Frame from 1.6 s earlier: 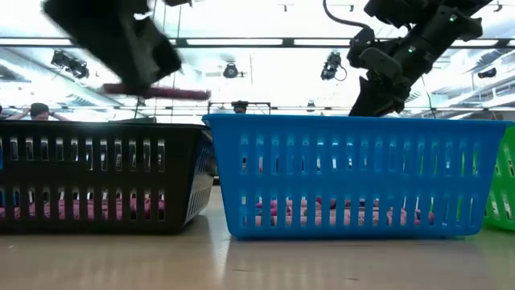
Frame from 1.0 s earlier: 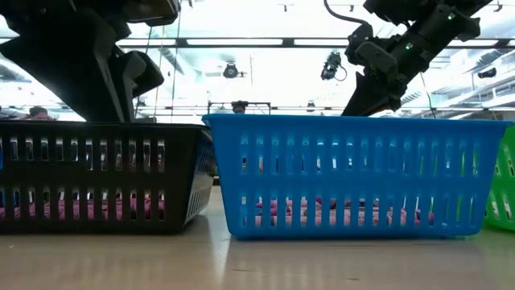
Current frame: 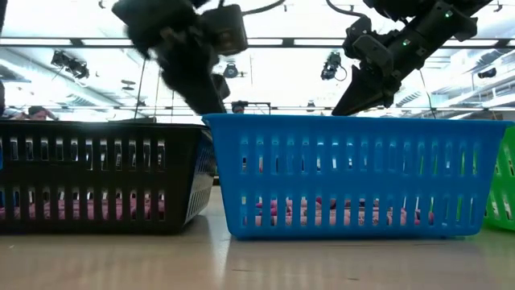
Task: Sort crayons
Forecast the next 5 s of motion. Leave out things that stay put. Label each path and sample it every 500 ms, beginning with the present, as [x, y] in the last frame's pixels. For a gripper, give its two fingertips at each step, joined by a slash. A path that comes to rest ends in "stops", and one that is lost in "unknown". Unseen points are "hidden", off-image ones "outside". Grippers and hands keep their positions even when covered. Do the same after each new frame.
robot's left gripper: [228, 131]/[223, 123] [259, 143]/[257, 146] [253, 151]/[252, 154] [260, 174]/[260, 177] [274, 178]/[275, 181] [272, 181]/[273, 183] [273, 167]/[274, 170] [261, 157]/[262, 159] [244, 146]/[244, 147] [235, 149]/[234, 150] [232, 151]/[231, 152]
robot's right gripper: [334, 114]/[335, 115] [332, 121]/[333, 122] [329, 120]/[330, 121] [328, 120]/[329, 121] [328, 120]/[329, 121] [320, 150]/[321, 150] [312, 157]/[313, 157] [299, 178]/[300, 178] [290, 180]/[290, 179] [294, 186]/[295, 186] [292, 188]/[292, 188]

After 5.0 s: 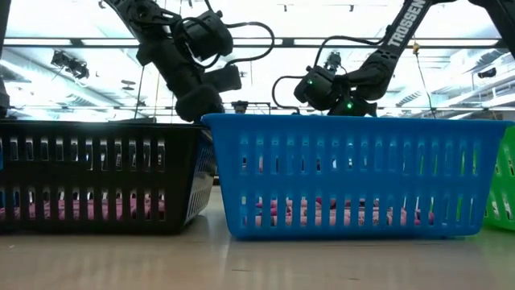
robot's left gripper: [232, 151]/[231, 152] [246, 170]/[245, 173] [258, 171]/[258, 176] [263, 196]/[262, 201] [257, 203]/[257, 203] [243, 169]/[243, 169] [201, 112]/[201, 111] [64, 81]/[61, 80] outside outside [149, 127]/[134, 120]
robot's right gripper: [292, 188]/[292, 188] [294, 165]/[294, 165] [295, 152]/[296, 152] [303, 157]/[304, 157] [319, 167]/[320, 167] stops

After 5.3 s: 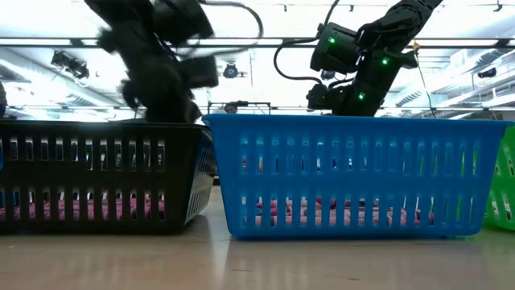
robot's left gripper: [198, 158]/[193, 156] [250, 164]/[249, 165] [272, 149]/[271, 156] [274, 159]/[276, 161] [292, 181]/[294, 183] [288, 188]/[289, 191] [285, 191]/[285, 192] [285, 187]/[285, 187] [269, 177]/[269, 177] [249, 149]/[249, 149] [166, 92]/[165, 91]
robot's right gripper: [326, 168]/[327, 167] [329, 168]/[330, 168] [350, 162]/[351, 162] [337, 144]/[338, 144] [339, 146]/[340, 146] [339, 146]/[339, 145] [340, 146]/[340, 146] [341, 147]/[342, 147] [349, 141]/[350, 141] [359, 124]/[360, 124] [357, 119]/[357, 120]

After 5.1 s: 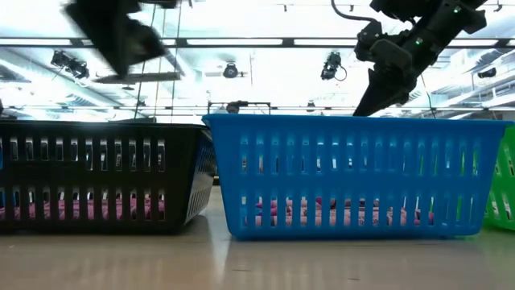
robot's left gripper: [136, 83]/[135, 81] outside outside [96, 123]/[72, 115] [208, 150]/[203, 148] [259, 145]/[262, 144] [278, 110]/[283, 106] [295, 125]/[300, 124] [297, 163]/[303, 163] [284, 173]/[288, 173] [280, 161]/[284, 160]
robot's right gripper: [355, 118]/[356, 118] [349, 113]/[350, 114] [347, 114]/[348, 114] [346, 113]/[346, 113] [337, 116]/[338, 117] [336, 133]/[337, 133] [337, 133]/[337, 133] [337, 134]/[337, 134] [342, 137]/[342, 137] [327, 147]/[328, 147] [305, 162]/[306, 162]

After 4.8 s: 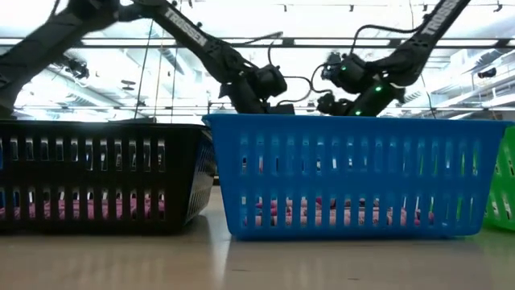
robot's left gripper: [284, 168]/[287, 167] [270, 151]/[273, 149] [244, 148]/[246, 145] [243, 146]/[244, 143] [244, 171]/[245, 172] [246, 171]/[248, 178] [249, 169]/[251, 175] [249, 171]/[250, 174] [246, 175]/[246, 176] [268, 158]/[268, 158] [334, 116]/[335, 115]
robot's right gripper: [316, 158]/[316, 158] [290, 167]/[294, 167] [296, 185]/[299, 184] [307, 190]/[307, 190] [299, 181]/[299, 181] [288, 179]/[288, 179] [274, 173]/[274, 173] [267, 169]/[267, 169] [272, 164]/[273, 166] [329, 137]/[330, 138] [377, 139]/[380, 139]

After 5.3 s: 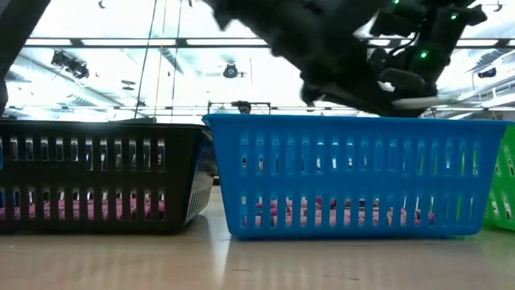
robot's left gripper: [384, 117]/[387, 116] [476, 109]/[483, 106] outside [461, 112]/[485, 104] [350, 149]/[352, 153] [312, 157]/[313, 160] [314, 156]/[314, 157] [304, 173]/[303, 174] [283, 139]/[284, 140] [265, 139]/[266, 140] [267, 140]/[267, 142]
robot's right gripper: [387, 135]/[391, 135] [377, 127]/[381, 127] [371, 125]/[374, 125] [369, 124]/[371, 123] [369, 121]/[372, 119] [385, 148]/[390, 146] [364, 166]/[367, 165] [347, 175]/[350, 174] [352, 180]/[355, 179] [357, 188]/[359, 187] [354, 185]/[355, 185]

